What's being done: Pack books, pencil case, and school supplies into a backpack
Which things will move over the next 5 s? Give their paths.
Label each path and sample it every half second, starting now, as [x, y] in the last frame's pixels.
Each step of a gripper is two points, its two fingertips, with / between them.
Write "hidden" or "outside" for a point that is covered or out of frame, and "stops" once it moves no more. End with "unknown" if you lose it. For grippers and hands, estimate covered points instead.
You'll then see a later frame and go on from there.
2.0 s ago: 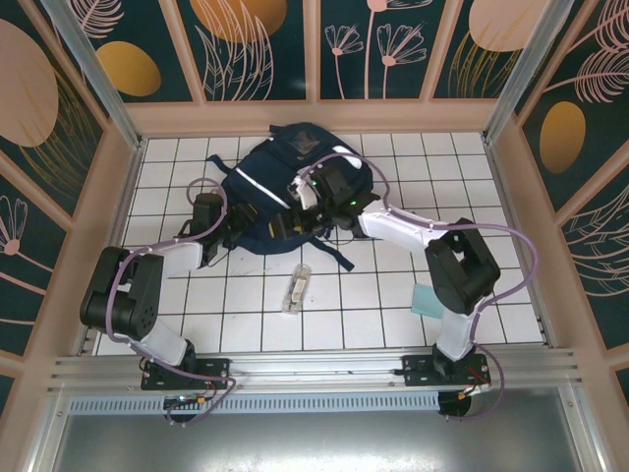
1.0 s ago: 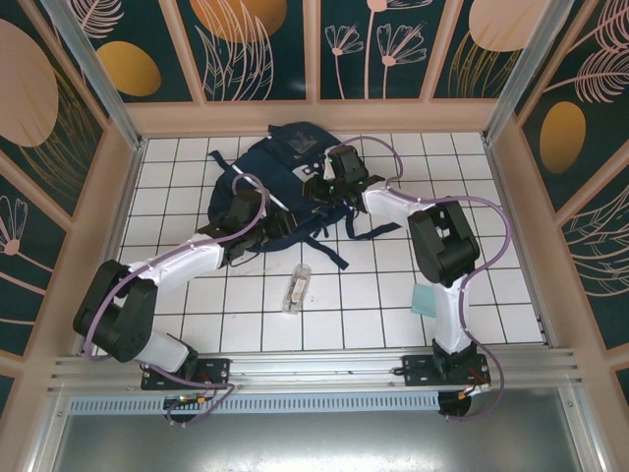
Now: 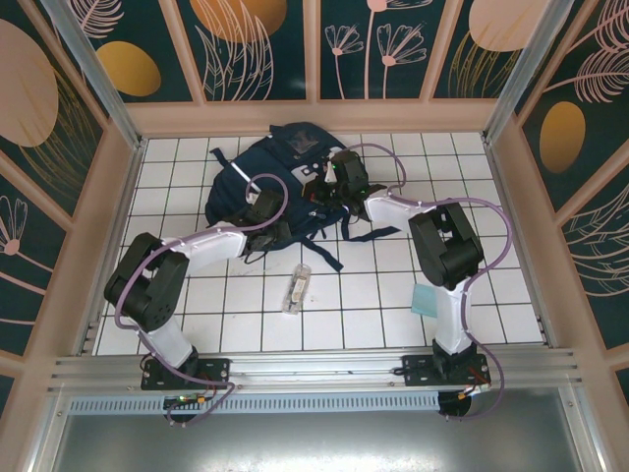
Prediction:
navy blue backpack: [278, 188] [284, 189] [289, 190] [295, 192] [314, 196] [316, 194] [316, 194] [328, 199] [340, 200] [349, 197] [349, 197]
left gripper: [285, 229]/[288, 236] [287, 227]/[289, 236] [288, 225]/[289, 235] [290, 223]/[290, 235] [328, 225]/[327, 236] [331, 225]/[330, 236] [301, 219]/[300, 231] [293, 221]/[292, 233] [325, 231]/[322, 242] [353, 229]/[349, 241] [325, 220]/[323, 232]
right gripper: [304, 196]/[305, 187] [312, 192]/[314, 183] [319, 189]/[322, 178] [327, 186]/[331, 174] [339, 215]/[344, 204] [334, 220]/[339, 211] [342, 218]/[347, 210] [371, 207]/[376, 199] [382, 186]/[388, 177] [358, 209]/[365, 199] [357, 211]/[363, 204]

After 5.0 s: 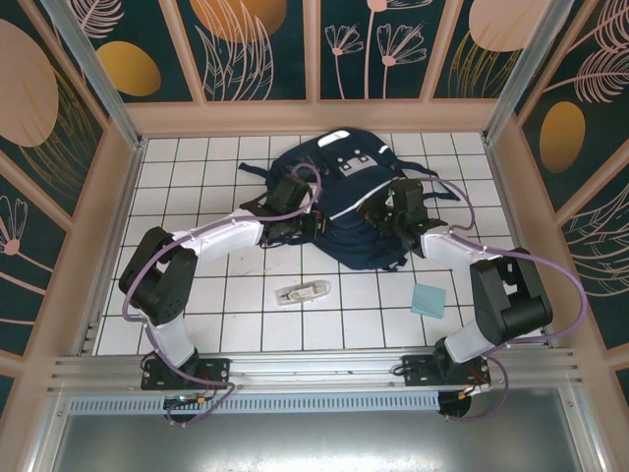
clear plastic stationery case: [303, 292] [303, 292] [303, 292] [303, 292] [303, 294] [304, 295] [307, 286] [331, 248] [387, 222] [432, 225] [428, 225]
left gripper: [325, 220]/[323, 232] [319, 206]/[318, 217] [275, 194]/[278, 207] [248, 186]/[254, 199] [251, 183]/[257, 197] [252, 183]/[258, 197] [252, 183]/[258, 197] [277, 180]/[280, 194] [325, 193]/[322, 207] [362, 217]/[351, 230] [361, 219]/[351, 229]
right gripper: [357, 211]/[363, 204] [339, 207]/[343, 196] [308, 260]/[301, 250] [291, 301]/[275, 293] [295, 315]/[279, 309] [299, 309]/[287, 303] [302, 294]/[293, 288] [322, 250]/[318, 242] [378, 218]/[380, 207] [426, 217]/[432, 207] [424, 217]/[429, 207]

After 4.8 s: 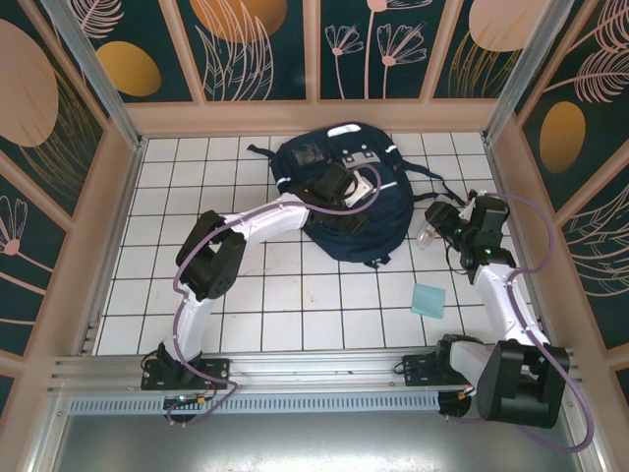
clear plastic stationery case: [430, 225] [425, 224] [387, 212] [361, 193] [347, 193] stops
left gripper: [367, 222]/[355, 234] [352, 214]/[346, 220] [353, 189]/[350, 198] [357, 180]/[354, 190] [349, 171]/[347, 181] [351, 176]/[350, 186] stops
right gripper: [426, 217]/[431, 207] [421, 215]/[427, 206] [386, 205]/[391, 196] [365, 191]/[367, 182] [357, 182]/[360, 172] [381, 213]/[391, 199] [405, 273]/[417, 259] [405, 290]/[418, 276] [402, 291]/[413, 279] [399, 291]/[408, 282] [394, 264]/[401, 256]

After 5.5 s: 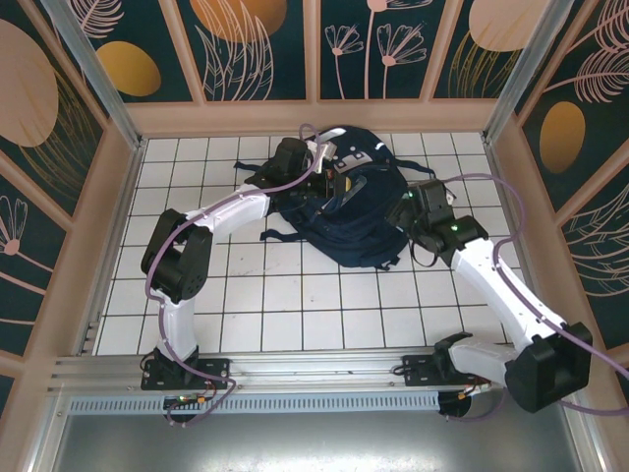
left gripper: [349, 179]/[348, 190] [347, 178]/[346, 189] [345, 178]/[344, 189] [346, 180]/[345, 191] [350, 179]/[350, 190] [357, 171]/[359, 183] [322, 176]/[324, 190] [314, 191]/[316, 204] [314, 206]/[317, 216] [319, 202]/[323, 211] [319, 197]/[324, 206]
right gripper: [386, 218]/[392, 209] [361, 202]/[365, 194] [355, 197]/[359, 189] [354, 200]/[357, 191] [353, 200]/[358, 188] [360, 203]/[368, 188] [366, 215]/[373, 200] [368, 210]/[374, 198] [369, 201]/[374, 191] [356, 209]/[360, 196] [337, 231]/[339, 218]

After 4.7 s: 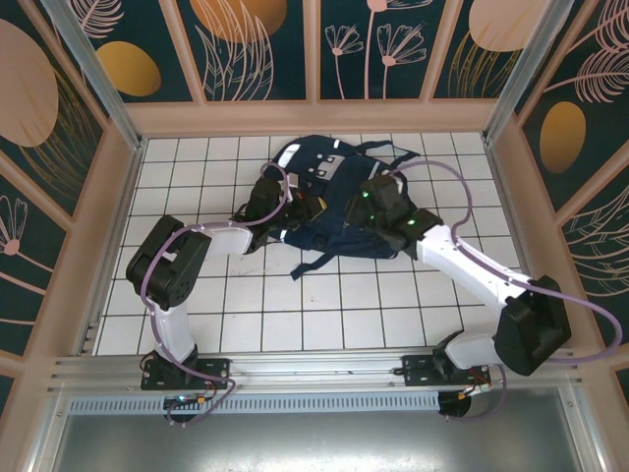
navy blue backpack: [337, 199] [336, 197] [334, 195] [334, 194] [333, 196] [326, 201] [320, 206] [317, 207] [317, 207] [317, 207] [322, 203]
left gripper: [320, 199]/[325, 207] [318, 197]/[323, 206] [316, 196]/[321, 205] [314, 193]/[318, 202] [309, 191]/[313, 201] [304, 186]/[308, 197] [299, 182]/[304, 193] [293, 176]/[299, 187] [284, 181]/[290, 192] [274, 216]/[280, 228] [274, 214]/[279, 221]
right gripper: [346, 218]/[350, 203] [330, 239]/[332, 229] [336, 238]/[338, 230] [362, 232]/[363, 224] [359, 232]/[357, 223] [329, 240]/[326, 229] [299, 248]/[296, 236] [286, 250]/[284, 238] [286, 249]/[283, 237] [285, 247]/[282, 235] [291, 246]/[288, 233]

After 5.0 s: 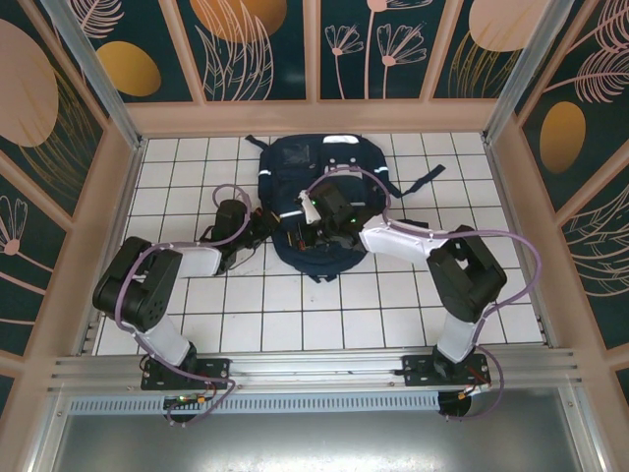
left gripper: [274, 214]/[279, 221] [276, 207]/[281, 214] [275, 221]/[280, 229] [275, 225]/[280, 233] [274, 224]/[278, 232] [282, 198]/[288, 208] stops
right gripper: [291, 246]/[288, 233] [313, 244]/[311, 230] [286, 234]/[283, 218] [285, 240]/[283, 229] [283, 240]/[281, 231] [300, 233]/[299, 219] [305, 232]/[304, 218] [300, 236]/[299, 222] [292, 240]/[291, 226] [295, 246]/[291, 234] [309, 247]/[306, 235]

